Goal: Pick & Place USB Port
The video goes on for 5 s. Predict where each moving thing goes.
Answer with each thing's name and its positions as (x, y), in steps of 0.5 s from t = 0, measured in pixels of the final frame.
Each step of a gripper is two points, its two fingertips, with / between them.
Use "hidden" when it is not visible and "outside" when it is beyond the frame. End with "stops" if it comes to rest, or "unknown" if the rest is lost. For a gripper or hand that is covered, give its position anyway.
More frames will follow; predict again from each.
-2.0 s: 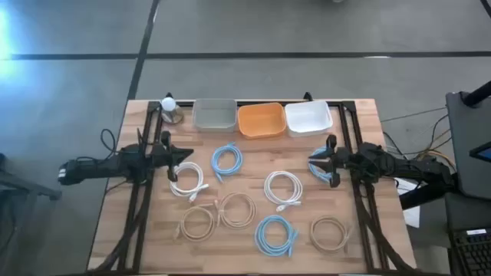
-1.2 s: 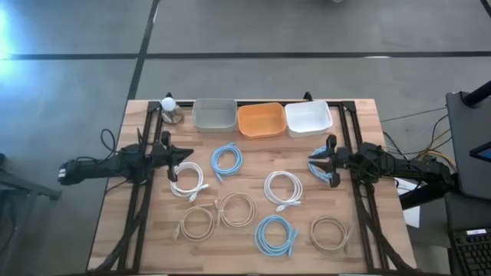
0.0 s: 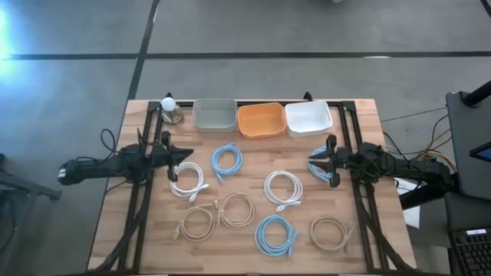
white coiled cable: (187, 180) (187, 180) (187, 180) (187, 180) (187, 180) (187, 180) (187, 180) (187, 180) (187, 180) (186, 179) (193, 167)
robot's left gripper: (194, 153)/(194, 153) (194, 153)/(194, 153) (194, 153)/(194, 153) (194, 153)/(194, 153) (191, 144)/(191, 144) (191, 143)/(193, 149) (197, 145)/(199, 154) (194, 167)/(195, 175) (193, 182)/(197, 188) (196, 183)/(200, 189) (200, 178)/(201, 180)
robot's right gripper: (309, 162)/(309, 159) (309, 162)/(309, 158) (309, 162)/(309, 159) (309, 161)/(309, 158) (313, 157)/(312, 154) (314, 157)/(313, 150) (302, 154)/(302, 148) (291, 156)/(291, 149) (267, 157)/(267, 150) (249, 156)/(250, 150) (246, 157)/(247, 151)

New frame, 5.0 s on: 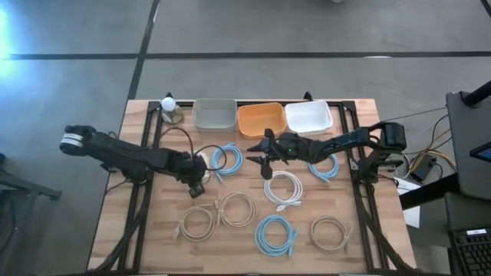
white coiled cable: (193, 167) (209, 127) (210, 107) (209, 105) (211, 107) (214, 109) (217, 111) stops
white coiled cable: (283, 189) (283, 189) (283, 189) (283, 189) (283, 189) (283, 189) (283, 189) (283, 189) (283, 187) (276, 180) (261, 167)
robot's left gripper: (200, 178)/(201, 180) (218, 137)/(219, 139) (219, 114)/(220, 116) (219, 113)/(221, 116) (217, 110)/(221, 116) (218, 108)/(223, 116) (227, 115)/(231, 124) (220, 126)/(224, 135) (216, 134)/(220, 143) (222, 140)/(226, 149) (228, 150)/(230, 157)
robot's right gripper: (246, 157)/(247, 151) (246, 157)/(247, 151) (246, 158)/(247, 151) (246, 158)/(247, 152) (246, 158)/(247, 152) (247, 159)/(247, 152) (254, 171)/(255, 165) (274, 183)/(274, 176) (284, 177)/(284, 171) (282, 173)/(283, 170) (267, 151)/(267, 151)

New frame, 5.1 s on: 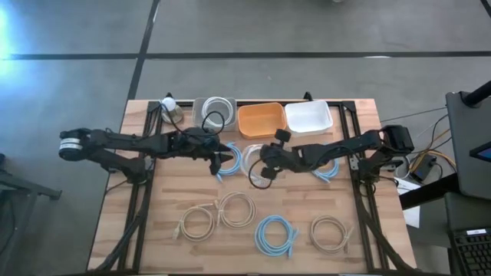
white coiled cable: (259, 164) (252, 156) (251, 156) (250, 155) (247, 151) (241, 137) (234, 123) (226, 110) (221, 109) stops
robot's left gripper: (230, 149)/(233, 156) (232, 151)/(235, 158) (235, 152)/(237, 159) (238, 151)/(239, 158) (239, 150)/(240, 156) (236, 150)/(236, 151) (221, 121)/(221, 121) (213, 113)/(213, 114) (212, 113)/(213, 113) (214, 110)/(214, 111) (202, 105)/(206, 108)
robot's right gripper: (262, 148)/(262, 148) (258, 141)/(258, 141) (255, 139)/(255, 139) (253, 138)/(253, 138) (250, 138)/(250, 138) (249, 141)/(251, 136) stops

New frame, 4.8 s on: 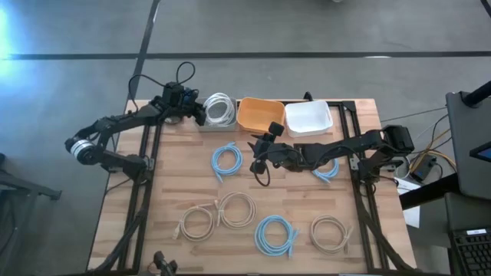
blue coiled cable: (226, 161) (226, 161) (226, 161) (226, 161) (226, 161) (226, 160) (242, 138) (257, 115) (267, 105) (265, 108) (265, 113)
robot's left gripper: (206, 107)/(208, 109) (197, 102)/(202, 106) (192, 95)/(197, 99) (207, 127)/(209, 133) (213, 142)/(213, 149) stops
robot's right gripper: (249, 142)/(252, 136) (246, 148)/(249, 141) (246, 148)/(249, 141) (241, 167)/(242, 159) (229, 177)/(229, 170) (228, 173)/(228, 166) (239, 159)/(239, 158) (253, 122)/(253, 122) (261, 114)/(261, 114) (258, 115)/(258, 115) (256, 118)/(259, 115)

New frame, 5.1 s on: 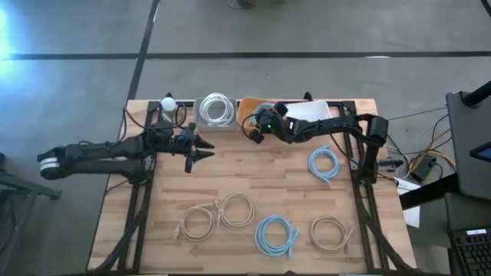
blue coiled cable: (323, 164) (323, 164) (323, 164) (323, 164) (323, 164) (313, 153) (301, 141) (289, 127) (262, 106) stops
robot's right gripper: (256, 118)/(260, 114) (256, 127)/(261, 121) (281, 152)/(286, 147) (298, 168)/(304, 164) (308, 167)/(314, 164) (310, 168)/(317, 165) (305, 165)/(305, 165) (279, 138)/(280, 137) (255, 120)/(256, 119) stops

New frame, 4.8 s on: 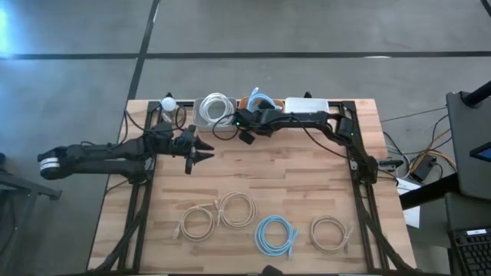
blue coiled cable: (275, 235) (275, 235) (275, 235) (275, 235) (275, 235) (275, 235) (275, 235) (275, 233) (274, 230) (270, 215) (265, 201)
robot's right gripper: (253, 120)/(255, 118) (252, 121)/(255, 115) (260, 138)/(262, 132) (266, 186)/(266, 179) (280, 212)/(281, 206) (282, 221)/(282, 215) (280, 220)/(280, 215) (278, 218)/(278, 213) (279, 218)/(279, 212) (274, 210)/(275, 203) (272, 195)/(272, 195)

